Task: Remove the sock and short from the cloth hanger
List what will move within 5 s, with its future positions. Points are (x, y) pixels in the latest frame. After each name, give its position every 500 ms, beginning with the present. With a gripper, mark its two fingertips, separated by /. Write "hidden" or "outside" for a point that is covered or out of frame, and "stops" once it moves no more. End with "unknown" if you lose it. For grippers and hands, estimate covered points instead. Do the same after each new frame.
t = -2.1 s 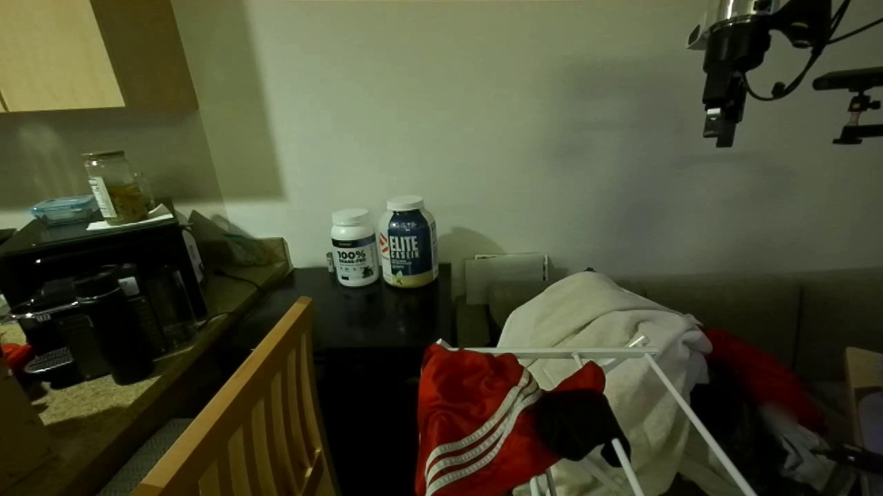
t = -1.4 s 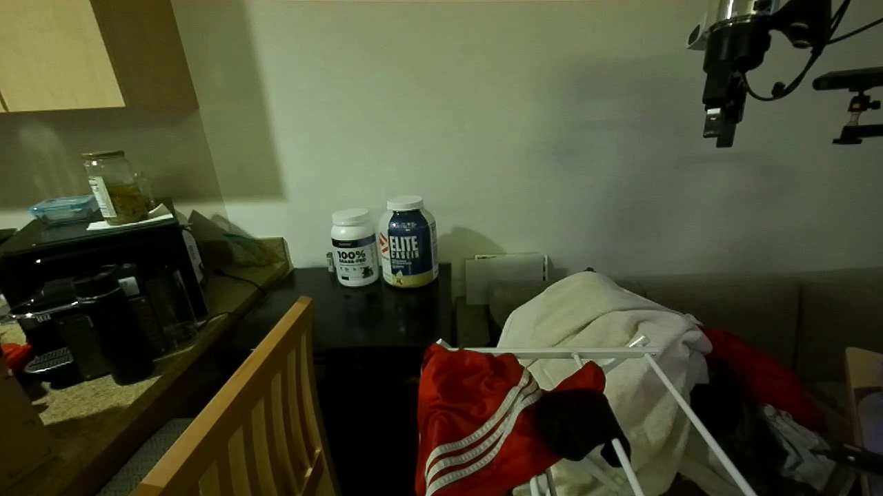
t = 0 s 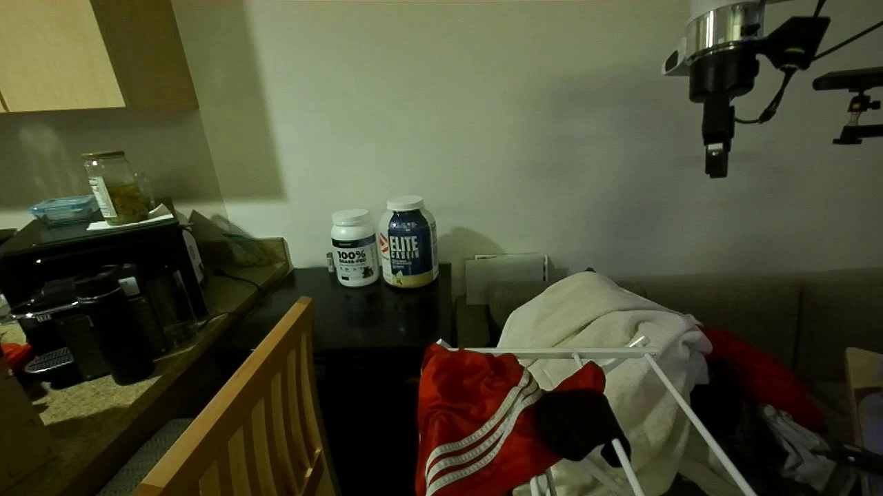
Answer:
gripper: (719, 179)/(715, 176) (690, 234)/(697, 242) (641, 299)/(652, 322) (592, 327)/(601, 357) (576, 369)/(588, 408) (549, 377)/(563, 421) (567, 387)/(582, 431) (578, 385)/(594, 430) (580, 385)/(595, 429) (570, 381)/(583, 425) (576, 385)/(590, 429)

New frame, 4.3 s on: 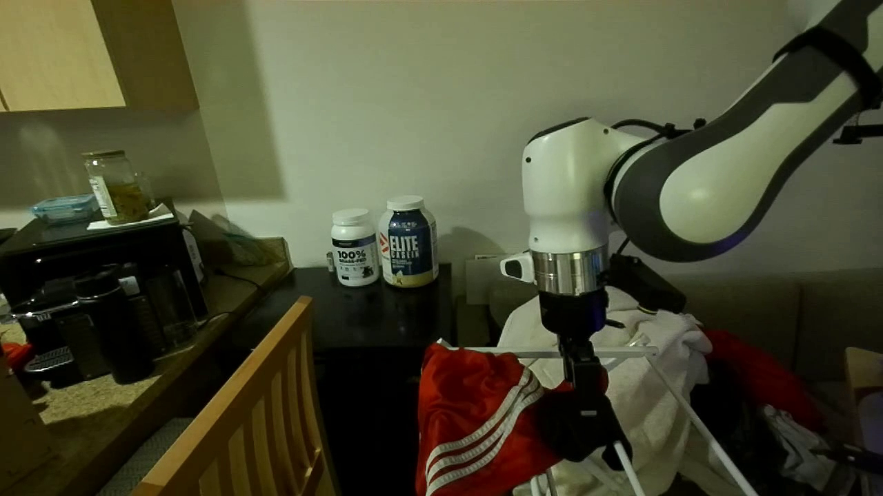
black sock: (579, 424) (579, 424) (580, 425) (586, 430) (596, 444) (604, 446) (592, 420) (575, 380) (559, 343) (555, 309) (566, 292)
gripper: (574, 381)/(587, 425) (574, 384)/(588, 428) (578, 387)/(591, 432) (589, 400)/(604, 444) (592, 413)/(600, 438) (596, 427)/(598, 432) (584, 401)/(585, 406) (565, 363)/(565, 367) (553, 327)/(552, 330) (555, 295)/(553, 297) (564, 279)/(562, 281)

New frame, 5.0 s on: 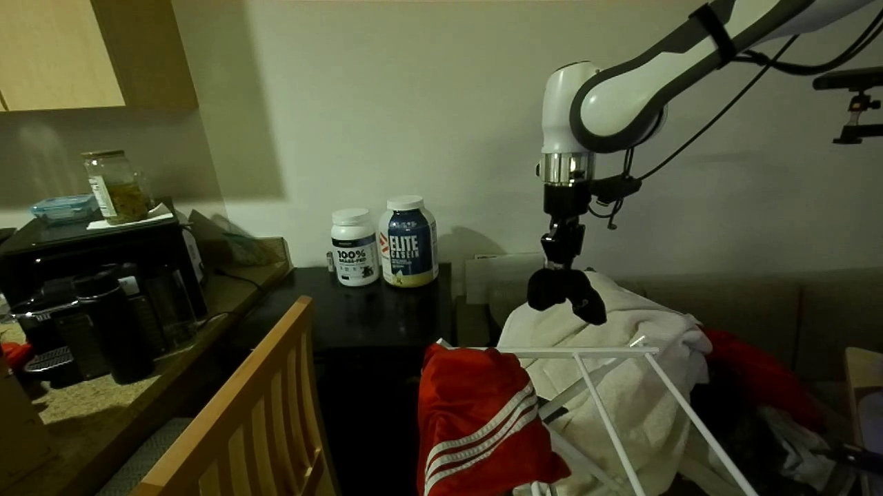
black sock: (566, 292) (560, 272) (554, 253) (553, 252) (534, 238) hidden hidden hidden hidden hidden hidden
gripper: (564, 279)/(562, 281) (569, 267)/(567, 269) (555, 241)/(552, 242) (555, 239)/(552, 241) (539, 229)/(536, 231) (531, 193)/(515, 197) (541, 199)/(512, 207) (531, 227)/(502, 237) (526, 265)/(498, 278) (532, 291)/(505, 308) (539, 311)/(511, 332)

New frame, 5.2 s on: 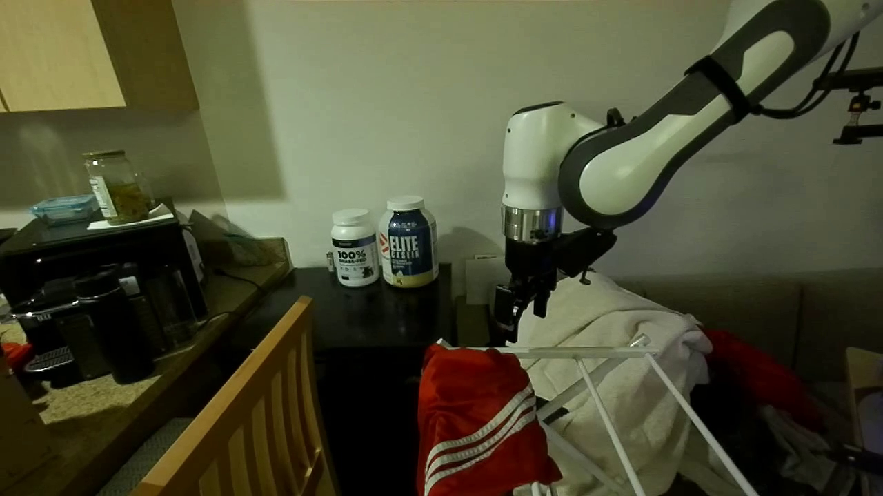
red shorts with white stripes: (481, 424) (481, 424) (481, 424) (481, 424) (481, 424) (481, 424) (480, 421) (481, 410) (473, 372) (469, 337) (523, 306)
gripper: (539, 316)/(512, 339) (543, 331)/(515, 355) (547, 343)/(518, 369) (540, 354)/(510, 380) (530, 367)/(499, 391) (524, 375)/(506, 389) (516, 371)/(509, 375) (511, 356)/(506, 359) (504, 300)/(499, 302) (519, 265)/(514, 267) (552, 241)/(548, 243)

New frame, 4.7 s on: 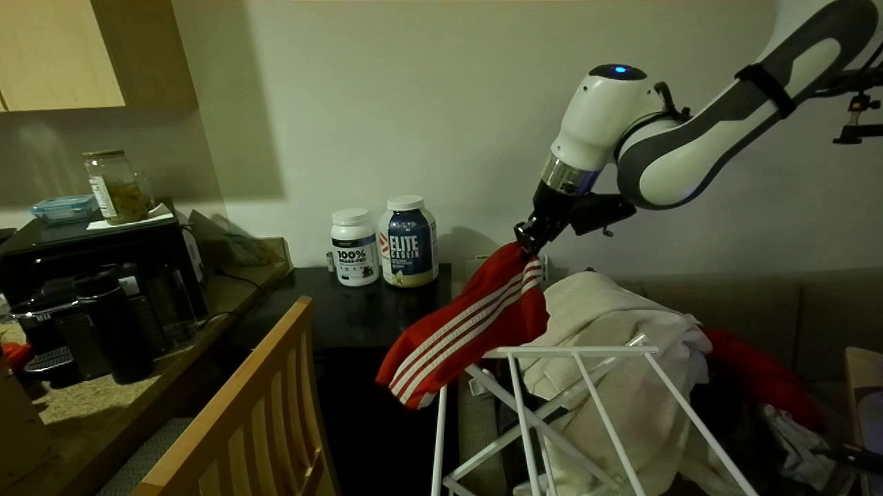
red shorts with white stripes: (472, 322) (548, 298) (557, 294) (561, 292) stops
gripper: (529, 257)/(525, 259) (561, 232)/(557, 234) (577, 206)/(572, 207) (591, 170)/(582, 171) (596, 191)/(570, 196) (605, 222)/(572, 231) (640, 219)/(615, 234) (692, 189)/(679, 207) (741, 177)/(744, 195) (751, 181)/(759, 198) (751, 181)/(759, 198)

